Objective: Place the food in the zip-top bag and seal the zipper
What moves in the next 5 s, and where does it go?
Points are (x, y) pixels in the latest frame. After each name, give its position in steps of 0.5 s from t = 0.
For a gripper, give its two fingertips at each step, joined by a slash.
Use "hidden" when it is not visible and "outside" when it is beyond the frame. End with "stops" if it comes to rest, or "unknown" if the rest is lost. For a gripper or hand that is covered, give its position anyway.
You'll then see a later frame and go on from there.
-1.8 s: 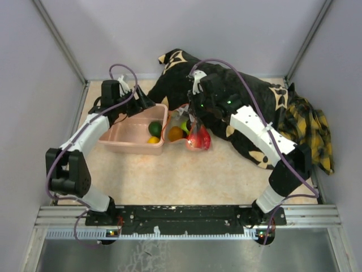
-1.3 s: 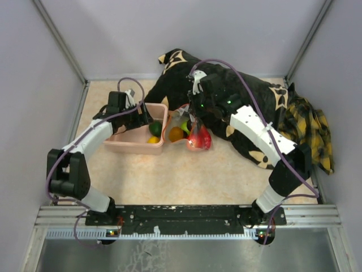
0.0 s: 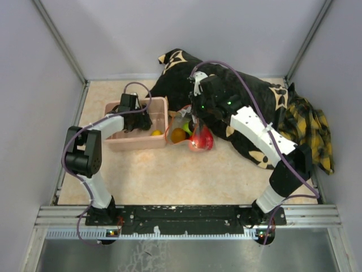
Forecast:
pink plastic bin: (136, 124) (134, 132) (133, 137) stops
dark green avocado: (145, 124) (137, 140) (131, 139) (142, 117) (164, 119) (184, 121) (186, 122) (185, 122) (185, 124) (184, 126) (183, 126)
yellow lemon: (157, 134) (154, 141) (153, 147) stops
robot's left gripper: (138, 127)/(151, 123) (132, 143)/(145, 140) (125, 142)/(138, 137) (139, 121)/(150, 119) (169, 120)/(179, 122) (180, 125)/(190, 129) (178, 122)/(190, 127) (176, 118)/(189, 123) (168, 116)/(184, 121) (156, 120)/(172, 123) (170, 128)/(172, 129)

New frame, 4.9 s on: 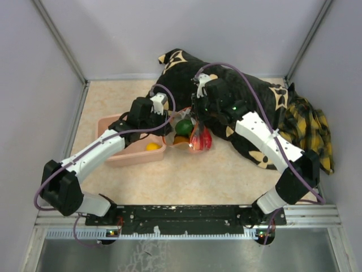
clear zip-top bag with orange zipper: (188, 130) (185, 127) (183, 124) (182, 124) (182, 124) (181, 124) (181, 124) (182, 126) (185, 128) (186, 129) (187, 131)
dark green avocado: (184, 128) (180, 122) (176, 117) (176, 117) (176, 118) (176, 119) (176, 119) (179, 119) (180, 121) (181, 122) (181, 124)
red apple: (197, 142) (193, 141) (190, 139) (190, 139) (190, 139) (191, 139) (192, 139) (191, 140) (192, 141) (194, 142) (195, 143)
elongated red pepper: (205, 138) (199, 141) (193, 144) (193, 144) (193, 144) (196, 145) (196, 145) (195, 148) (196, 151) (197, 153) (197, 154)
brown round fruit: (181, 141) (181, 137) (180, 134) (180, 133) (180, 133) (180, 133) (180, 133) (181, 131) (187, 128) (189, 128) (191, 127)
light green fruit: (186, 134) hidden hidden hidden hidden hidden hidden (176, 137) (178, 139) (179, 141) (180, 142)
dark purple plum: hidden hidden (187, 125) (187, 125) (187, 125) (187, 124) (185, 126) (181, 132) (179, 136) stops
robot's left gripper: (169, 128)/(173, 129) (174, 115)/(174, 115) (168, 115)/(168, 115) (168, 115)/(168, 115) (168, 115)/(168, 115) (166, 116)/(166, 116) (165, 116)/(165, 116) (156, 108)/(164, 109) (169, 105)/(176, 118) (190, 110)/(189, 126) (201, 120)/(198, 133)
robot's right gripper: (190, 114)/(190, 114) (193, 114)/(200, 111) (202, 129)/(213, 120) (197, 146)/(203, 138) (194, 134)/(198, 131) (196, 128)/(196, 128) (194, 129)/(195, 128) (194, 128)/(194, 127) (196, 128)/(196, 128) stops

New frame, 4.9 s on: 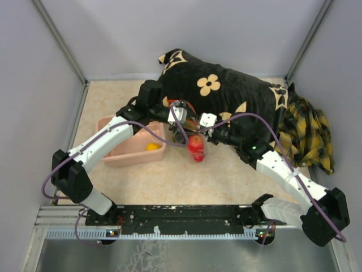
clear zip-top bag with orange zipper: (187, 131) (187, 131) (187, 132) (189, 135) (192, 139) (191, 139) (198, 141) (202, 140) (207, 140) (205, 140) (201, 139)
dark green avocado: (181, 124) (181, 125) (182, 126) (182, 129) (181, 132) (180, 131) (185, 136) (189, 135) (194, 134) (191, 135) (187, 133)
red apple: (195, 143) (195, 144) (196, 144) (199, 144) (203, 144) (201, 144) (210, 146) (215, 143) (221, 141) (219, 141) (214, 140)
elongated red pepper: (197, 154) (198, 155) (198, 155) (203, 154) (208, 152) (207, 151) (215, 154) (220, 149) (225, 147) (223, 147) (217, 146)
brown round fruit: (191, 127) (191, 128) (192, 129) (193, 131) (195, 132) (193, 132) (199, 135) (203, 133) (208, 132) (206, 133) (202, 132)
light green fruit: (180, 142) (180, 143) (180, 144) (182, 147) (184, 149) (182, 147) (189, 153) (193, 150) (196, 149) (194, 150) (188, 148)
dark purple plum: (180, 138) (181, 138) (181, 138) (185, 141) (188, 146) (187, 144) (194, 148) (199, 147) (205, 146) (203, 146) (198, 144)
robot's left gripper: (200, 119)/(197, 133) (203, 125)/(201, 134) (200, 130)/(200, 131) (198, 128)/(198, 129) (187, 121)/(187, 122) (190, 122)/(190, 123) (194, 125)/(194, 125) (189, 125)/(189, 126) (178, 125)/(178, 125) (169, 125)/(169, 126) (168, 122)/(168, 123)
robot's right gripper: (197, 130)/(197, 129) (197, 130)/(197, 130) (198, 130)/(198, 129) (200, 130)/(200, 130) (206, 129)/(206, 128) (200, 134)/(204, 124) (198, 127)/(199, 126) (210, 124)/(211, 124) (220, 124)/(220, 124) (222, 125)/(222, 125) (221, 123)/(226, 117)

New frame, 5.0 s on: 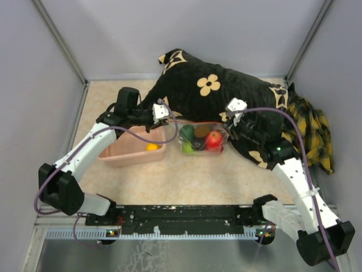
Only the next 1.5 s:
clear zip-top bag with orange zipper: (201, 138) (199, 144) (194, 178) (192, 181)
dark green avocado: (187, 133) (185, 140) (179, 179) (177, 183)
red apple: (214, 139) (212, 150) (209, 176) (207, 180)
elongated red pepper: (217, 146) (214, 150) (208, 158) (206, 162)
brown round fruit: (202, 131) (200, 142) (199, 188) (198, 192)
light green fruit: (188, 147) (187, 150) (187, 159) (185, 162)
dark purple plum: (198, 144) (196, 151) (198, 166) (198, 168)
robot's left gripper: (168, 122)/(168, 123) (161, 120)/(165, 134) (122, 97)/(143, 109) (79, 94)/(105, 94)
robot's right gripper: (221, 123)/(226, 117) (234, 110)/(252, 103) (259, 104)/(279, 106) (269, 98)/(291, 103)

